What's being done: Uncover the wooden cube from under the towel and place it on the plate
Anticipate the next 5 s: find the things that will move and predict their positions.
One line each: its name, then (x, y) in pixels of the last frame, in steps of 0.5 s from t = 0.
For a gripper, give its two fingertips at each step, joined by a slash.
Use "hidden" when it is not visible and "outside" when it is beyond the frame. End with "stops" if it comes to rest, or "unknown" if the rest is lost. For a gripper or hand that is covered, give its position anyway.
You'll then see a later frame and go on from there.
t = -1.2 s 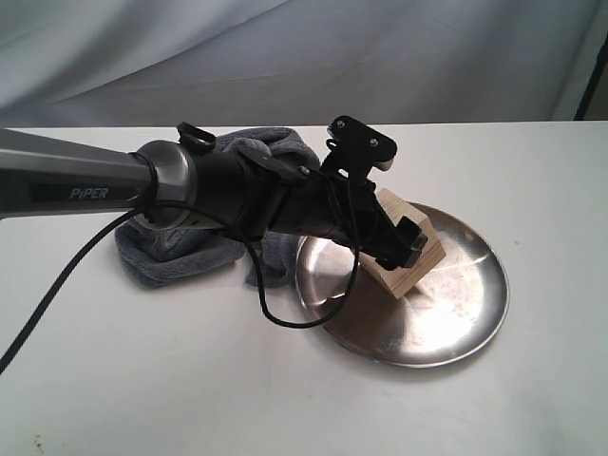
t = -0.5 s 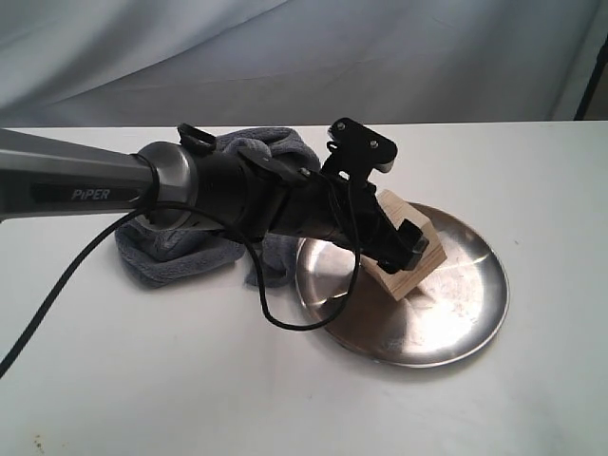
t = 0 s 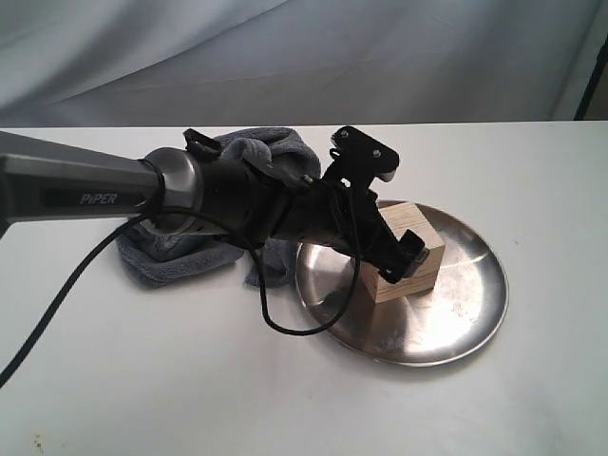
robot's left gripper: (367, 212)/(425, 255) (387, 141)/(446, 209) (241, 150)/(303, 213) (51, 164)/(133, 208) outside outside outside outside outside outside outside

